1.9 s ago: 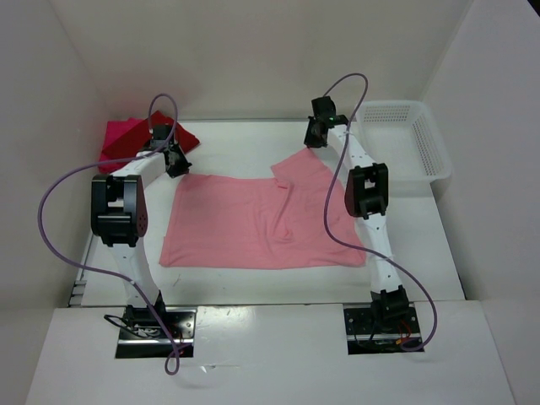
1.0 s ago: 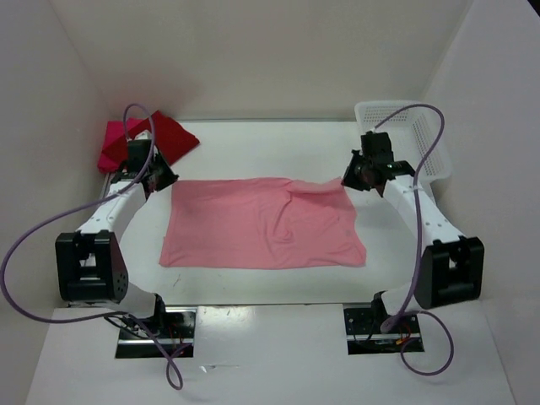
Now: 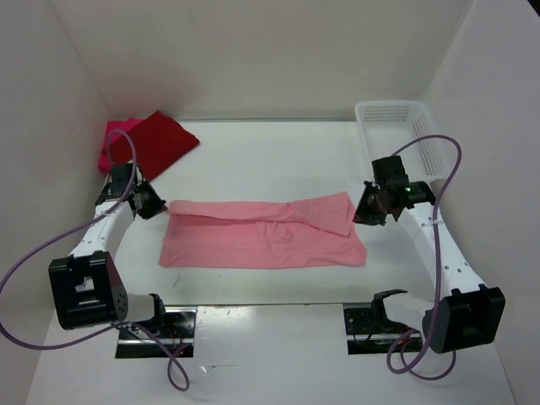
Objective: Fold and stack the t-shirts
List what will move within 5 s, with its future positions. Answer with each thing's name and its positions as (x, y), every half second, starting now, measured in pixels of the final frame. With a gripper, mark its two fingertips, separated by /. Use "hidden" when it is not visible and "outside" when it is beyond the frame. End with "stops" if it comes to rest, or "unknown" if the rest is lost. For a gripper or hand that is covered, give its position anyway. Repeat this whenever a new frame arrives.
robot's left gripper: (165, 207)/(165, 207) (168, 201)/(169, 200) (190, 210)/(192, 209) (192, 213)/(194, 212) (193, 215)/(194, 214) (193, 214)/(195, 213) (193, 207)/(194, 206) (192, 196)/(194, 194) (195, 203)/(197, 201) (188, 205)/(189, 203) (179, 205)/(180, 204)
robot's right gripper: (355, 220)/(355, 220) (323, 209)/(324, 209) (302, 206)/(309, 207) (302, 201)/(309, 202) (305, 203)/(305, 203) (311, 215)/(311, 215) (297, 246)/(299, 247) (333, 204)/(335, 205) (344, 199)/(351, 202) (344, 198)/(344, 198) (351, 199)/(351, 199)

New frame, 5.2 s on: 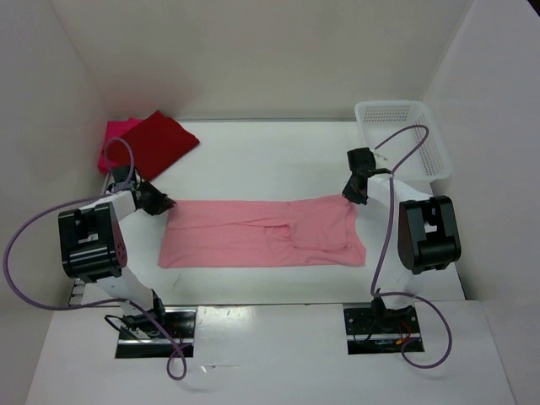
light pink t-shirt: (262, 233) (262, 233) (262, 233) (262, 233) (262, 232) (262, 232) (247, 208) (240, 197) (242, 199) (244, 200) (247, 203)
robot's left gripper: (173, 204)/(174, 202) (207, 193)/(210, 191) (203, 211)/(206, 208) (186, 216)/(188, 212) (176, 209)/(177, 205) (205, 186)/(206, 185) (204, 190)/(206, 189) (205, 194)/(208, 193) (197, 191)/(200, 188) (197, 191)/(201, 188) (208, 184)/(213, 181)
robot's right gripper: (352, 199)/(352, 199) (331, 200)/(331, 200) (338, 236)/(338, 236) (340, 249)/(340, 249) (336, 223)/(336, 223) (324, 219)/(324, 219) (293, 164)/(293, 164) (279, 140)/(281, 140) (232, 232)/(241, 233) (227, 246)/(233, 247) (258, 260)/(258, 260)

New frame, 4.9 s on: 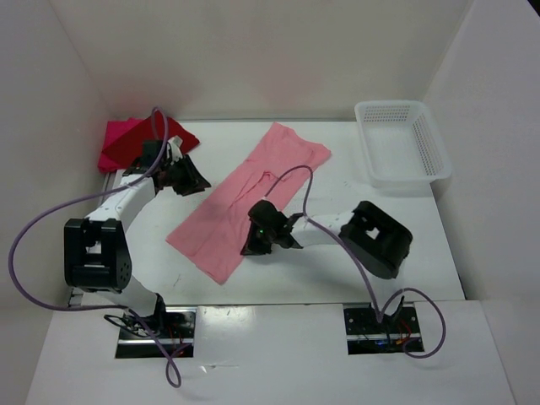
light pink t-shirt: (246, 202) (254, 207) (262, 213) (268, 216) (257, 201) (256, 200) (256, 200) (257, 200) (257, 200) (259, 202) (261, 203)
robot's left gripper: (205, 188)/(210, 185) (236, 167)/(243, 164) (252, 148)/(258, 146) (263, 144)/(263, 144) (222, 142)/(233, 133) (213, 193)/(217, 190) (202, 249)/(214, 241) (209, 265)/(217, 260) (216, 266)/(216, 266) (225, 281)/(225, 281) (227, 246)/(227, 246)
robot's right gripper: (243, 252)/(243, 252) (288, 265)/(290, 265) (295, 250)/(299, 252) (302, 242)/(306, 244) (301, 243)/(307, 246) (292, 258)/(298, 261) (289, 263)/(293, 266) (290, 271)/(294, 274) (290, 273)/(291, 274) (289, 289)/(289, 289) (307, 244)/(307, 244)

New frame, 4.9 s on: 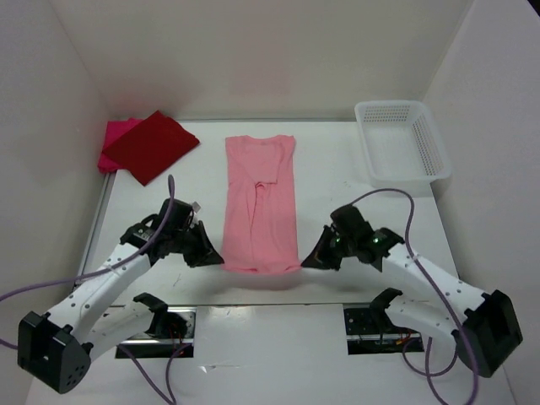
light pink t-shirt: (261, 205) (262, 192) (262, 185) stops
robot's left gripper: (223, 261)/(223, 261) (227, 205)/(227, 205) (227, 186)/(227, 186) (216, 174)/(221, 170) (244, 216)/(247, 215) (239, 227)/(242, 225) (231, 222)/(237, 219) (220, 234)/(228, 229) (222, 232)/(227, 229) stops
robot's right gripper: (302, 265)/(302, 265) (305, 206)/(305, 206) (298, 185)/(298, 185) (297, 181)/(301, 182) (268, 196)/(268, 196) (264, 193)/(264, 193) (264, 172)/(264, 172) (290, 224)/(290, 224) (289, 225)/(294, 227) (295, 228)/(302, 231) (298, 234)/(298, 234)

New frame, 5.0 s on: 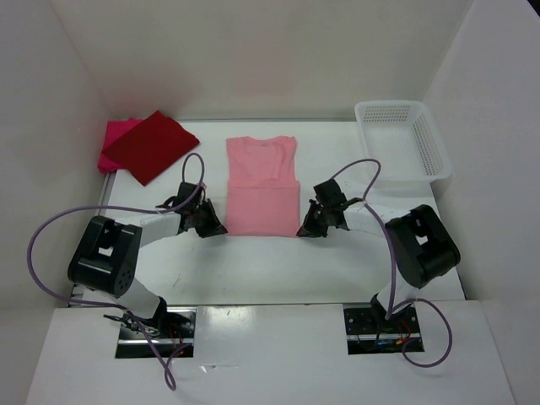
light pink t-shirt: (262, 187) (266, 211) (270, 197) (269, 189) (268, 183) (268, 184) (269, 207) (267, 210) (268, 211) (245, 178) (202, 118)
robot's left gripper: (226, 231)/(226, 231) (221, 248)/(221, 248) (229, 180)/(229, 180) (230, 162)/(230, 162) (220, 153)/(224, 150) (254, 203)/(257, 201) (251, 234)/(255, 232) (215, 215)/(229, 206) (229, 217)/(239, 211) (252, 195)/(252, 195) (198, 103)/(198, 103)
robot's right gripper: (298, 234)/(298, 234) (306, 256)/(306, 256) (311, 178)/(311, 178) (303, 165)/(303, 165) (301, 154)/(303, 155) (290, 195)/(290, 195) (295, 216)/(295, 216) (298, 202)/(302, 203) (303, 210)/(307, 212) (304, 210)/(308, 212) (309, 207)/(313, 209)

